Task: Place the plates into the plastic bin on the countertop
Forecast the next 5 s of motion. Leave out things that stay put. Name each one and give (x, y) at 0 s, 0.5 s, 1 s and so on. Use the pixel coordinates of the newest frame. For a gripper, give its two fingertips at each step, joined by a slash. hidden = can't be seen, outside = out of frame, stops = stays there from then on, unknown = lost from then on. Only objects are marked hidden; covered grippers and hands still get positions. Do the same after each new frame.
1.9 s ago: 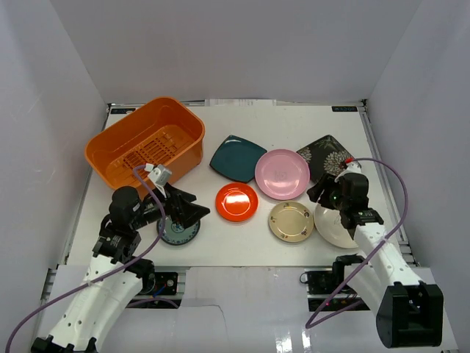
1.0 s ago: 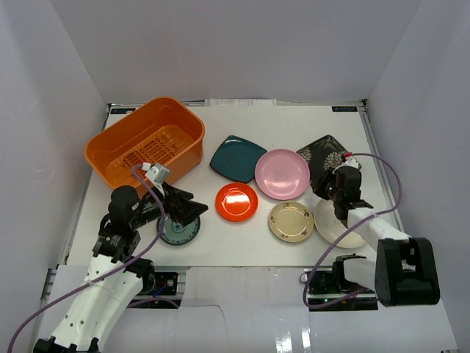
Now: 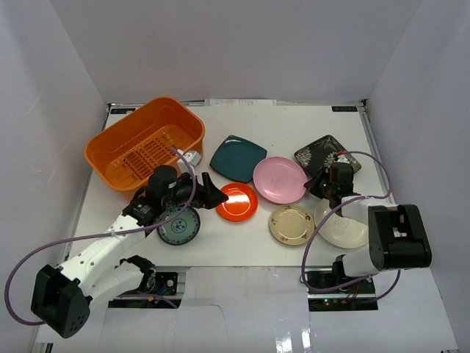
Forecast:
pink round plate: (280, 180) (281, 174) (276, 176) (271, 171) (195, 135) (154, 139) (153, 157) hidden (153, 158) stops
large cream round plate: (342, 221) (342, 221) (342, 221) (342, 221) (342, 221) (342, 221) (342, 221) (342, 221) (342, 221) (349, 203) (333, 187)
robot's left gripper: (214, 194)/(228, 197) (232, 181)/(248, 183) (249, 181)/(250, 181) (243, 155)/(243, 155) (126, 127)/(126, 127) (130, 150)/(130, 150) (128, 157)/(140, 146) (182, 152)/(196, 153) (199, 197)/(211, 204) (199, 199)/(211, 207) (205, 202)/(216, 207)
robot's right gripper: (306, 184)/(306, 184) (309, 176)/(309, 176) (305, 185)/(305, 185) (298, 184)/(312, 186) (299, 202)/(312, 203) (301, 201)/(316, 204) (311, 200)/(322, 204) (335, 198)/(353, 213) (368, 218)/(381, 241) (368, 224)/(368, 225) (359, 204)/(359, 204)

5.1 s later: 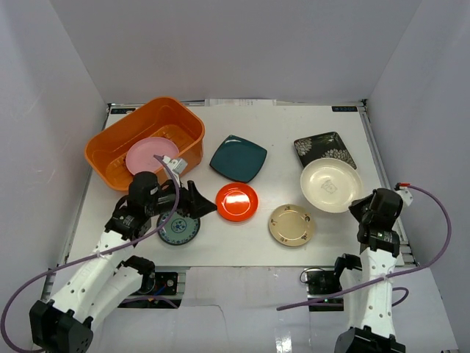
large cream round plate: (331, 185) (272, 195) (268, 193) (185, 110) (155, 145) (156, 153) stops
teal square plate: (238, 159) (238, 159) (238, 159) (238, 159) (238, 159) (238, 159) (238, 159) (236, 156) (251, 155) (244, 164) (242, 169)
robot's left gripper: (206, 202)/(217, 206) (238, 199)/(247, 201) (241, 193)/(244, 193) (165, 120)/(167, 120) (135, 160)/(136, 159) (129, 168)/(144, 152) (173, 149)/(193, 146) (198, 167)/(216, 173) (206, 170)/(222, 171) (216, 166)/(227, 164) (224, 167)/(225, 166)
robot's right gripper: (354, 202)/(354, 202) (298, 194)/(298, 194) (287, 193)/(298, 194) (287, 196)/(303, 195) (284, 203)/(300, 203) (271, 183)/(283, 186) (253, 179)/(262, 186) (246, 171)/(247, 173) (266, 166)/(266, 167) (264, 175)/(264, 176) (262, 179)/(265, 185)

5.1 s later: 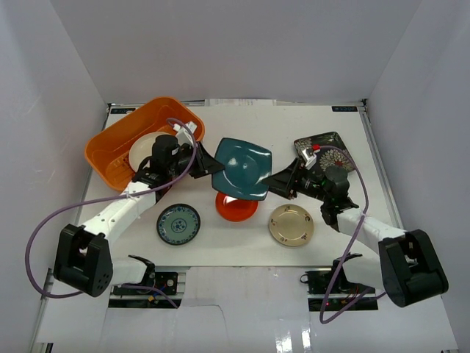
teal square plate: (242, 169) (177, 135) (151, 141) (150, 153) (154, 155) (159, 152) stops
black floral square plate: (325, 156) (325, 156) (325, 156) (325, 156) (325, 156) (325, 156) (325, 156) (323, 154) (300, 144) (263, 142) (250, 156)
robot's left gripper: (222, 166)/(224, 166) (145, 136)/(146, 134) (134, 148)/(135, 146) (130, 159)/(138, 144) (125, 169)/(139, 151) (125, 167)/(143, 153) (123, 170)/(144, 158) (121, 165)/(144, 155) (169, 138)/(187, 130) (227, 151)/(241, 147) (231, 153)/(231, 153)
robot's right gripper: (262, 180)/(266, 186) (266, 185)/(272, 186) (267, 187)/(278, 189) (270, 177)/(283, 180) (302, 167)/(306, 170) (335, 174)/(340, 184) (330, 168)/(333, 179) (329, 170)/(329, 170) (311, 161)/(311, 161) (274, 159)/(274, 159) (269, 162)/(274, 168)

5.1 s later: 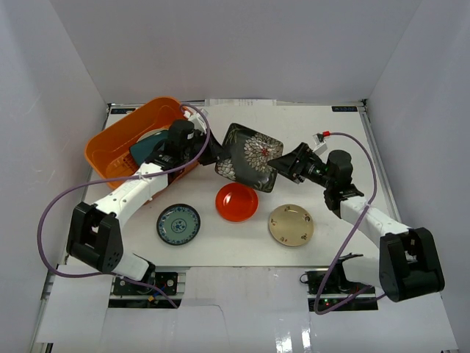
black floral square plate: (249, 157) (146, 112) (150, 142) (150, 153) stops
red-orange round plate: (236, 201) (236, 201) (236, 201) (236, 201) (236, 201) (234, 201) (232, 200) (238, 194) (238, 194) (242, 166) (241, 109)
blue patterned round plate: (178, 224) (178, 224) (178, 224) (178, 224) (178, 224) (178, 224) (178, 224) (178, 224) (183, 219) (191, 196) (180, 122)
robot's left gripper: (229, 154)/(229, 154) (131, 123)/(131, 122) (134, 150)/(134, 150) (129, 163)/(138, 152) (112, 161)/(128, 143) (135, 152)/(154, 142) (162, 211)/(175, 202) (161, 243)/(175, 224) (173, 239)/(175, 235) (184, 221)/(184, 221) (163, 136)/(163, 136)
robot's right gripper: (268, 161)/(275, 168) (270, 178)/(279, 180) (267, 186)/(278, 187) (259, 197)/(274, 196) (249, 199)/(262, 198) (249, 199)/(250, 199) (249, 193)/(249, 193) (257, 191)/(257, 191) (257, 190)/(257, 190) (267, 157)/(267, 157) (263, 108)/(263, 108)

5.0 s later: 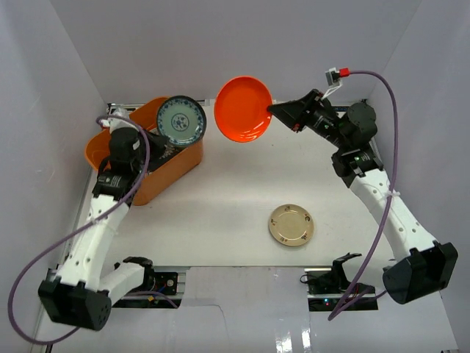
red-orange round plate: (243, 109) (189, 120) (166, 130) (154, 140) (156, 149) (158, 150) (158, 150) (158, 150) (158, 150) (158, 150) hidden
blue patterned round plate: (181, 121) (144, 141) (150, 154) (152, 155) (155, 156) (156, 156) (156, 156) (156, 156) (156, 156) (156, 156) hidden
small beige flowered plate: (291, 225) (291, 225) (291, 225) (291, 225) (291, 225) (291, 225) (290, 223) (250, 185) (167, 125) (159, 148) (159, 149)
robot's left gripper: (165, 138)/(165, 138) (132, 155)/(132, 155) (121, 164)/(133, 146) (142, 135)/(157, 123) (179, 140)/(195, 133) (249, 194)/(265, 194) (273, 218)/(275, 218) (249, 173)/(249, 173) (147, 145)/(147, 145) (131, 157)/(146, 143) (170, 138)/(190, 135)
robot's right gripper: (267, 107)/(267, 107) (207, 107)/(207, 107) (186, 125)/(186, 125) (166, 135)/(169, 134) (189, 137)/(194, 136) (301, 155)/(302, 156) (298, 167)/(302, 167) (296, 163)/(301, 164) (271, 175)/(276, 175) (254, 183)/(264, 182) (266, 157)/(286, 151)

